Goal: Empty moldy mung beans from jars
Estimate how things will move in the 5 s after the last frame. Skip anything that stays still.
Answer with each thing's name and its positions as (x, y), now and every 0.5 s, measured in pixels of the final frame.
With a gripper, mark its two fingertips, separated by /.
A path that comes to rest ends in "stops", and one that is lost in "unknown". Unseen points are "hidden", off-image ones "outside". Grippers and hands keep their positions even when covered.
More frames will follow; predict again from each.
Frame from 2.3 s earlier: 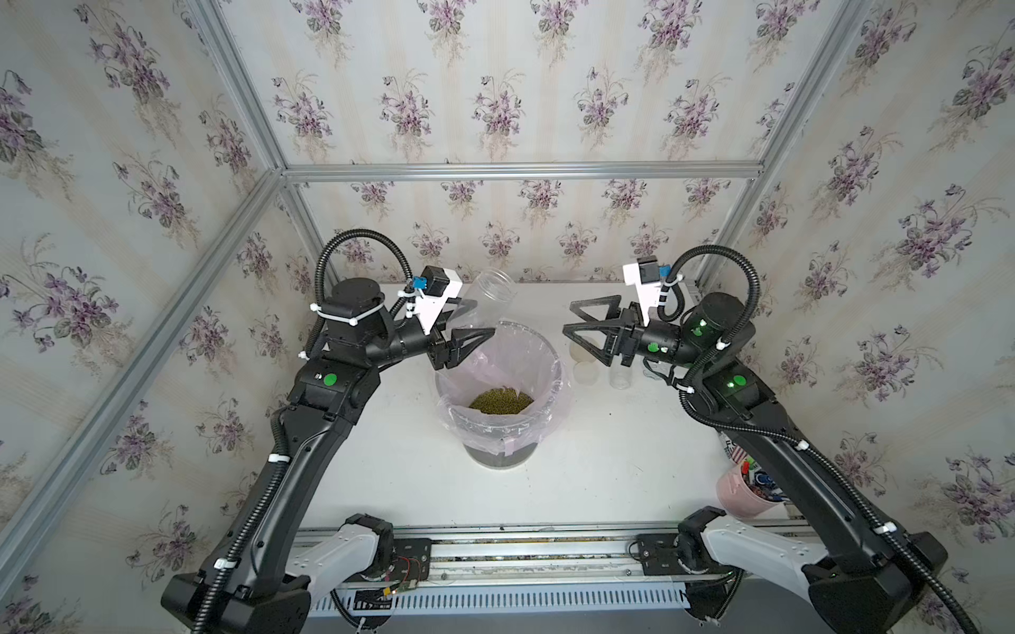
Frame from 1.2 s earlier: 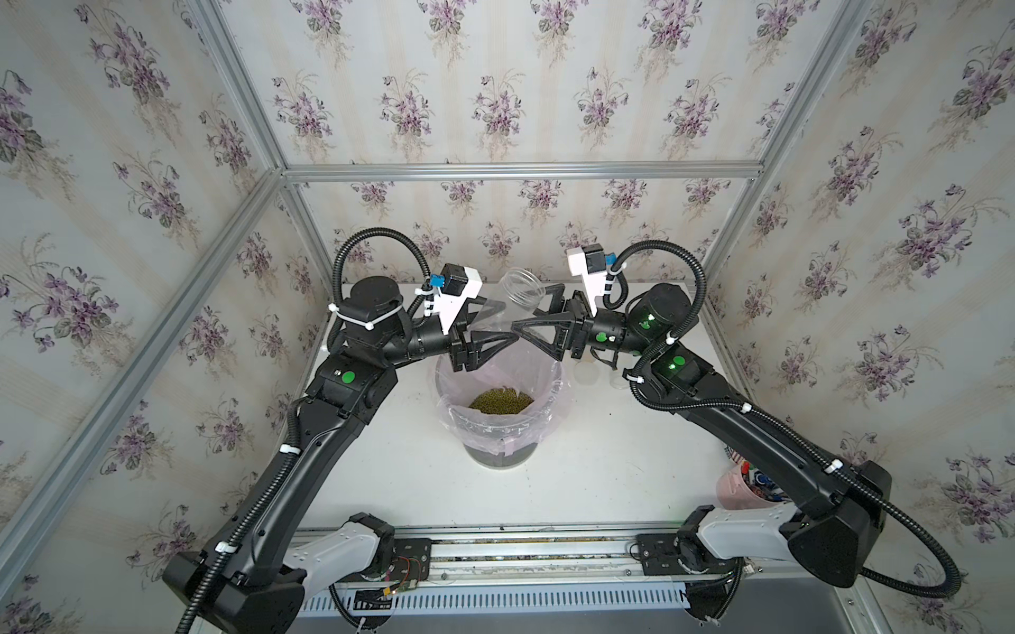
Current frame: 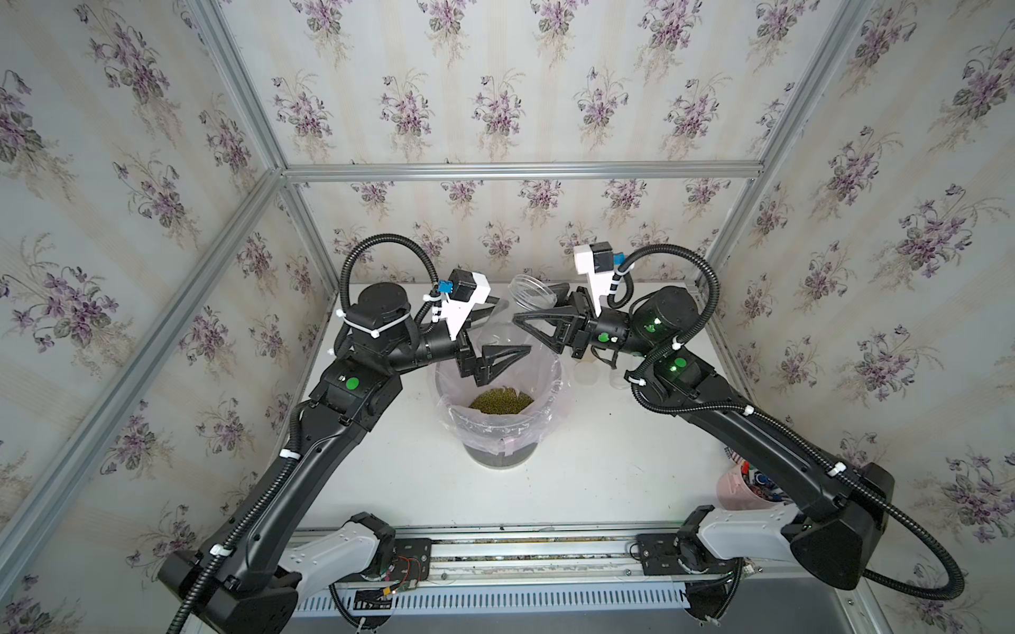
clear empty jar: (519, 303) (525, 300) (547, 285) (611, 295) (633, 320) (624, 338) (619, 359) (625, 386) (629, 392) (640, 404) (640, 410)
robot's left gripper: (508, 304)/(529, 348) (492, 295)/(520, 339) (455, 279)/(498, 313) (364, 281)/(421, 277) (342, 291)/(403, 284) (344, 295)/(404, 287) (347, 298)/(405, 290) (346, 302)/(404, 294) stops
robot's right gripper: (516, 314)/(516, 297) (518, 304)/(524, 289) (542, 282)/(559, 270) (607, 270)/(631, 267) (618, 315)/(643, 314) (619, 335)/(643, 336) (602, 353)/(625, 353) (614, 371)/(636, 375) (618, 378)/(640, 383) (632, 388)/(653, 397) (633, 392)/(649, 407)

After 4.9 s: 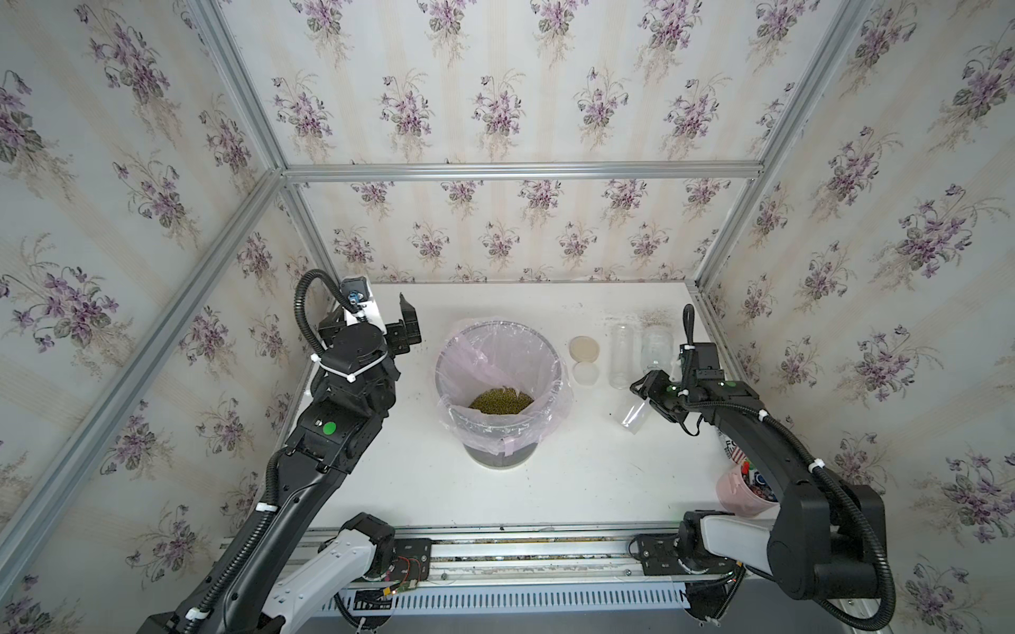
clear empty jar: (642, 407) (631, 422) (627, 420) (630, 408) (638, 355) (611, 296) (595, 306) (601, 323) (606, 337) (609, 346) (609, 348)
robot's right gripper: (634, 389)/(651, 403) (637, 406)/(648, 426) (639, 410)/(643, 433) (639, 397)/(641, 419) (649, 338)/(657, 358) (606, 275)/(622, 287) (582, 291)/(601, 297) (593, 318)/(614, 319) (595, 325)/(615, 326) (599, 337)/(619, 337) (596, 338)/(621, 339)

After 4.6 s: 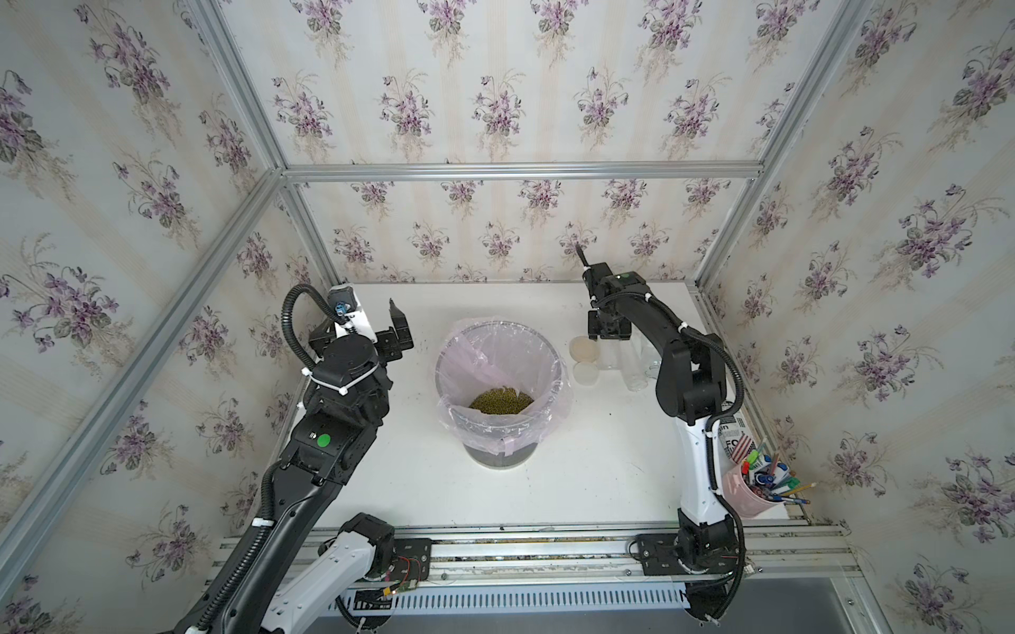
robot's left gripper: (333, 316)/(390, 303) (334, 316)/(390, 303) (333, 316)/(390, 303) (333, 315)/(390, 303) (334, 315)/(390, 304) (325, 315)/(382, 301) (304, 333)/(357, 310) (327, 372)/(376, 362) (346, 384)/(391, 376) (361, 388)/(404, 381) (376, 378)/(416, 373)
robot's right gripper: (599, 337)/(619, 338) (596, 338)/(621, 338) (595, 336)/(621, 337) (594, 331)/(620, 332) (595, 323)/(622, 325) (607, 306)/(649, 313) (649, 328)/(694, 339) (664, 369)/(706, 384) (669, 375)/(710, 391) (656, 358)/(698, 369) (649, 361)/(690, 369)

